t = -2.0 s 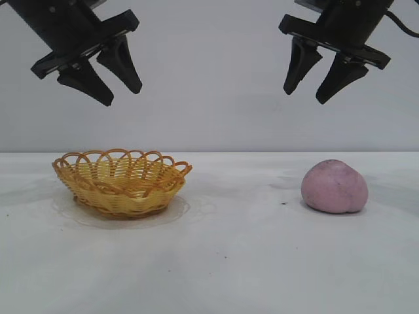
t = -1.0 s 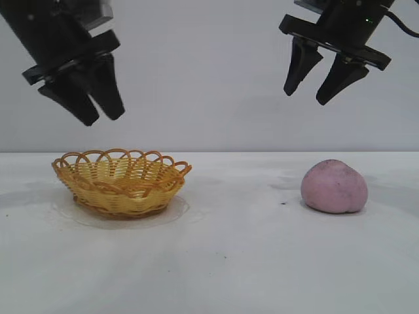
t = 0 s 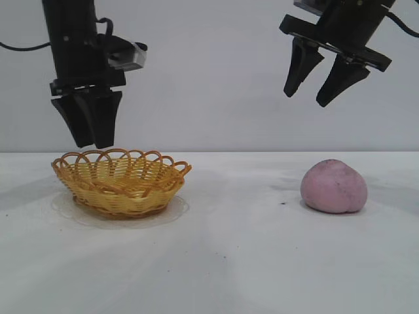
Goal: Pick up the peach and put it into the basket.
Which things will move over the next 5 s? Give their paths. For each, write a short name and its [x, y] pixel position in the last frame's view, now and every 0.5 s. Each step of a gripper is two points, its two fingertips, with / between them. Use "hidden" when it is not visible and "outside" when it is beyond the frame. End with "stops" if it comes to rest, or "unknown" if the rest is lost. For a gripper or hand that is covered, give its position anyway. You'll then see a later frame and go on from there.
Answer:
yellow wicker basket: [122, 183] [122, 183] [129, 179] [168, 166] [207, 166] [210, 181] [209, 185] stops
robot's left gripper: [90, 152]/[104, 153] [86, 179]/[98, 180] [94, 177]/[97, 177] [107, 164]/[107, 164] [150, 171]/[150, 171] [150, 199]/[155, 197] [132, 206]/[162, 193] [123, 173]/[151, 165] [33, 144]/[57, 149] outside/[6, 147] outside

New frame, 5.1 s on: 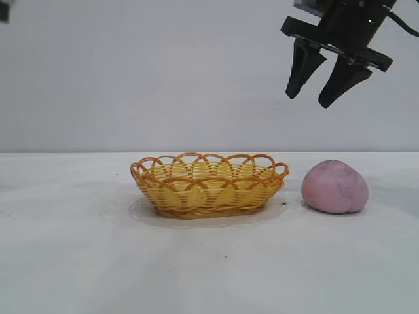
pink peach: [335, 188] [335, 188] [335, 188] [335, 188] [335, 188] [335, 188] [335, 188] [335, 188] [336, 188] [299, 162] [260, 134]
robot's right gripper: [290, 103]/[313, 111] [291, 104]/[314, 111] [292, 105]/[315, 112] [292, 106]/[316, 114] [293, 106]/[316, 114] [293, 107]/[317, 114] [304, 116]/[329, 123] [314, 123]/[339, 131] [312, 174]/[335, 181] [329, 186]/[329, 186] [284, 104]/[284, 104]

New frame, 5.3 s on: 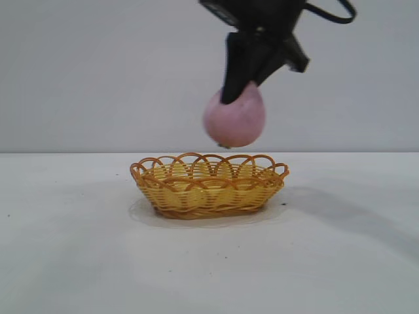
pink peach: [234, 116] [218, 149] [208, 176] stops
robot's right gripper: [226, 110]/[226, 110] [200, 153]/[203, 155] [197, 154]/[211, 159] [235, 116]/[251, 122] [305, 113]/[320, 118] [368, 124]/[389, 123] [391, 108]/[411, 105] outside outside outside outside

